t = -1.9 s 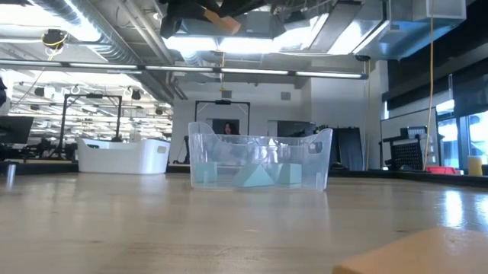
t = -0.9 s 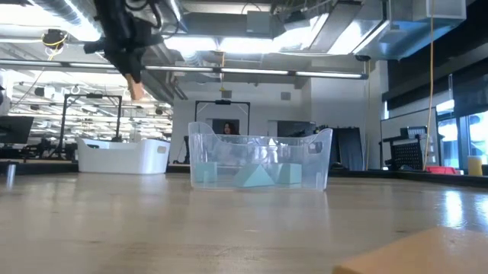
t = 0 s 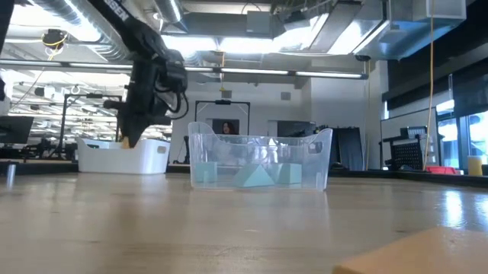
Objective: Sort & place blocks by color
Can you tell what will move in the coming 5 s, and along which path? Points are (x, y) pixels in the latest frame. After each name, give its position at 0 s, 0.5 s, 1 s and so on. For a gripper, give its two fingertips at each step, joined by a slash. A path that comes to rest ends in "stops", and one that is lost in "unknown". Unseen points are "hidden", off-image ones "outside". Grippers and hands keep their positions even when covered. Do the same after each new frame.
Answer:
orange rectangular block: (127, 146) (125, 151) (123, 155) stops
orange rectangular block: (429, 263) (429, 263) (429, 263) (429, 263) (429, 263) (429, 263) (429, 264) (431, 267) (433, 269) (385, 258) (262, 224)
robot's left gripper: (129, 144)/(132, 145) (122, 148)/(124, 149) (123, 147)/(128, 149) (125, 134)/(130, 136) (140, 76)/(145, 73) outside outside outside outside stops
robot's right gripper: outside outside outside outside outside outside outside outside outside/(371, 137) outside/(420, 243) (315, 235)/(252, 196)

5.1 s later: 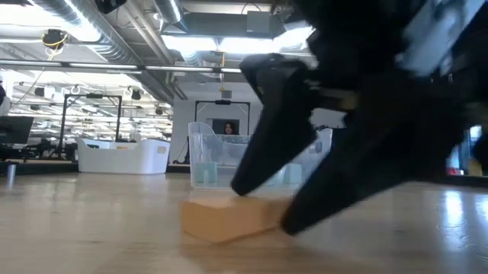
orange rectangular block: (237, 218) (204, 197) stops
robot's left gripper: outside outside (126, 4)/outside (122, 10)/outside (120, 21)/(112, 11) (119, 8)/outside (136, 15)/(130, 1) (140, 18)/(135, 5) (143, 19)/(141, 6) (149, 22)/(150, 10) (152, 19)/(155, 2)
robot's right gripper: (278, 222)/(234, 188) (185, 148)/(174, 128) (180, 1)/(167, 6) outside outside outside outside outside stops

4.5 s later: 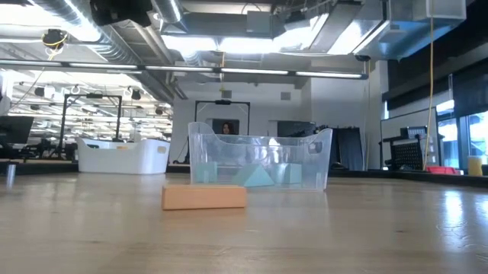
orange rectangular block: (204, 197) (204, 197) (204, 197) (204, 197) (204, 197) (202, 195) (201, 195) (202, 195) (204, 193) (206, 181) (192, 134)
robot's left gripper: (149, 22)/(150, 10) (152, 19)/(155, 2) (157, 62)/(165, 31) (191, 110)/(191, 84) (190, 154)/(187, 140) (199, 181)/(201, 178) (202, 203)/(207, 204) (203, 200)/(203, 209) (198, 206)/(198, 209) (192, 204)/(198, 202) (197, 138)/(206, 127)

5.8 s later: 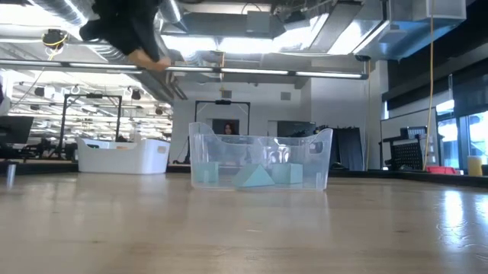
orange rectangular block: (149, 59) (137, 89) (140, 116) hidden hidden hidden hidden hidden hidden hidden hidden
robot's left gripper: (148, 67)/(157, 62) (135, 91)/(143, 92) (140, 118)/(147, 119) (146, 148)/(153, 148) (147, 154)/(157, 154) (150, 135)/(162, 135) (160, 65)/(165, 60) (148, 8)/(148, 8) outside outside outside

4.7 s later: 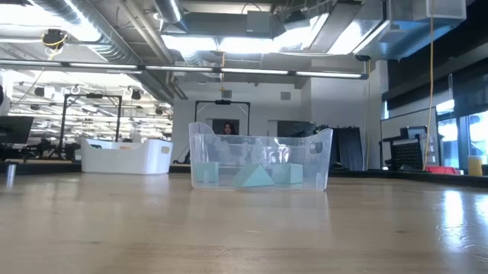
robot's left gripper: outside outside outside outside outside (116, 31)/(116, 31) (112, 51)/(112, 51) (128, 74)/(128, 74) stops
robot's right gripper: outside outside outside outside outside (429, 16)/(429, 16) (416, 45)/(415, 45) stops

